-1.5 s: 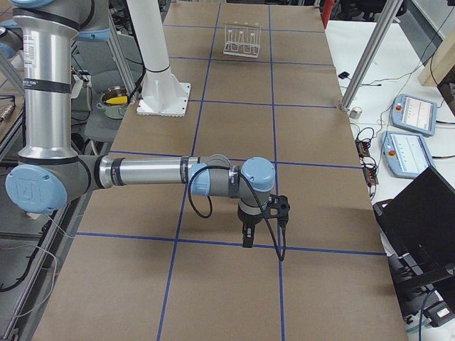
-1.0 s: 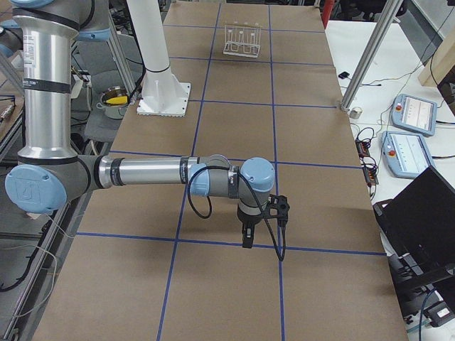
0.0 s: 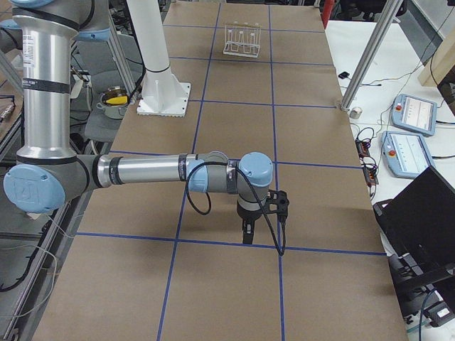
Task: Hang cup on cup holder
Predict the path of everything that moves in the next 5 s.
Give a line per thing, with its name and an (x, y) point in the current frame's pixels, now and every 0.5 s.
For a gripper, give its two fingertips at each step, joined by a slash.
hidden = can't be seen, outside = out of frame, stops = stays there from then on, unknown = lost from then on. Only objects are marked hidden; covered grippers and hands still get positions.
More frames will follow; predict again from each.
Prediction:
light blue cup: hidden hidden (250, 190) (250, 190) (250, 190) (250, 190) (250, 190) (252, 182) (255, 170) (271, 142) (282, 123)
robot's left gripper: outside outside outside outside outside outside outside outside outside outside outside/(279, 1)
robot's right gripper: (248, 215)/(247, 240) (266, 199)/(268, 223) (263, 178)/(267, 201) (253, 173)/(260, 194) (250, 181)/(258, 200) (250, 184)/(257, 203) (250, 187)/(257, 205) (250, 191)/(253, 197) (257, 177)/(257, 178) (276, 145)/(276, 146) (286, 117)/(286, 118)

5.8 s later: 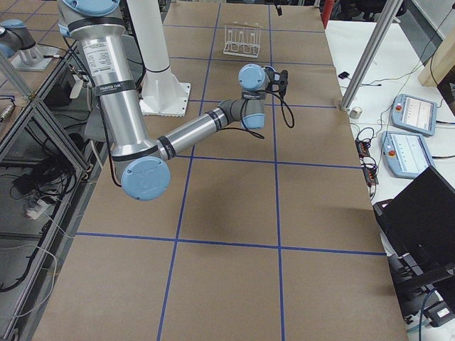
robot's left gripper: (279, 22)/(279, 18) (266, 36)/(269, 26) (254, 36)/(261, 21) (251, 31)/(260, 14) (245, 37)/(255, 20) (243, 38)/(254, 21) (240, 38)/(250, 21) (239, 38)/(249, 22) (236, 41)/(246, 25) (234, 41)/(244, 25) (233, 39)/(243, 22)
robot's right gripper: (262, 80)/(262, 81) (250, 63)/(250, 64) (244, 50)/(244, 51) (240, 47)/(240, 48) (236, 45)/(236, 46) stops

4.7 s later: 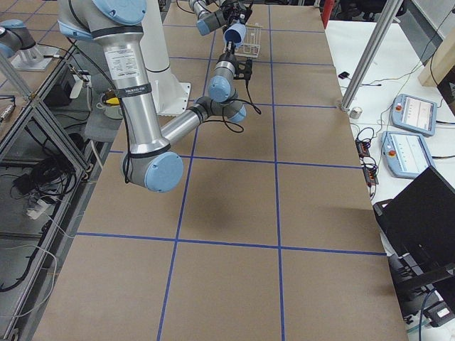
light blue cup: (235, 33) (235, 33) (235, 33) (233, 31) (240, 31) (259, 31) (278, 31) (275, 23) (272, 16) (267, 17) (262, 20)
robot's left gripper: (233, 40)/(243, 23) (233, 39)/(243, 23) (233, 38)/(241, 25) (229, 36)/(237, 24) (238, 31)/(245, 18) (257, 31)/(264, 20) (277, 30)/(282, 23) (283, 16)/(286, 15) (276, 8)/(276, 11) (269, 9)/(268, 13) (265, 14)/(264, 20)
robot's right gripper: (234, 45)/(234, 46) (234, 45)/(234, 46) (235, 44)/(234, 46) (236, 39)/(235, 54) (235, 45)/(234, 64) (247, 66)/(246, 85) (284, 109)/(286, 130) (295, 154)/(298, 175) (282, 194)/(289, 214) (266, 195)/(273, 216) (259, 191)/(264, 212)

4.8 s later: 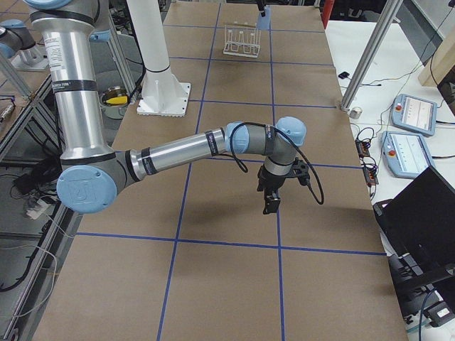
light blue cup: (264, 18) (260, 22) (257, 25) (253, 28) (252, 31) (250, 34) (250, 37) (250, 41) stops
robot's left gripper: (267, 12)/(265, 17) (263, 16)/(261, 22) (259, 19)/(257, 25) (257, 22)/(255, 28) (255, 24)/(253, 30) (254, 26)/(252, 32) (255, 26)/(253, 32) (255, 23)/(252, 32) (255, 17)/(252, 25) outside/(259, 6) outside
robot's right gripper: (260, 192)/(266, 213) (259, 190)/(264, 212) (259, 190)/(265, 211) (260, 189)/(265, 211) (261, 188)/(267, 209) (261, 186)/(267, 208) (261, 185)/(267, 206) (261, 185)/(267, 206) (262, 181)/(267, 203) (265, 182)/(272, 203) (264, 204)/(269, 228)

